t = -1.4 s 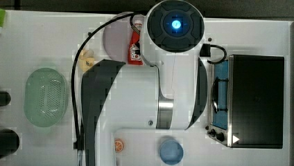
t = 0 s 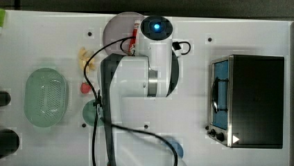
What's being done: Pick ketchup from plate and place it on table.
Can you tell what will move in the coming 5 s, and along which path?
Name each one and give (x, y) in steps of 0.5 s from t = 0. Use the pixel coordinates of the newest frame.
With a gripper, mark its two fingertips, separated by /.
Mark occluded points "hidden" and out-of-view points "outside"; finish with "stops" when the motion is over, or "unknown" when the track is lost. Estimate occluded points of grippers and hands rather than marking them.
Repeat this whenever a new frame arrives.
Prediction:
red ketchup bottle: (136, 44) hidden hidden (135, 41) (135, 38) (135, 36) (137, 35) (141, 26) (152, 31) (158, 54) (156, 72)
gripper: (158, 81)/(137, 73) (150, 68)/(129, 65) (146, 61)/(127, 59) (150, 56)/(131, 56) (149, 54)/(131, 53) (145, 53)/(133, 53) (147, 55)/(134, 54) (149, 49)/(133, 47) (168, 55)/(149, 50) (167, 83)/(151, 77) (162, 98)/(148, 93)

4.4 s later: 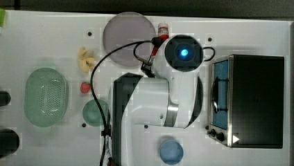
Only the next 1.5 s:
red ketchup bottle: (159, 51) (156, 69) (155, 81) (155, 83)
gripper: (169, 80)/(152, 74) (162, 98)/(149, 92) (161, 98)/(147, 93) (164, 99)/(146, 91)

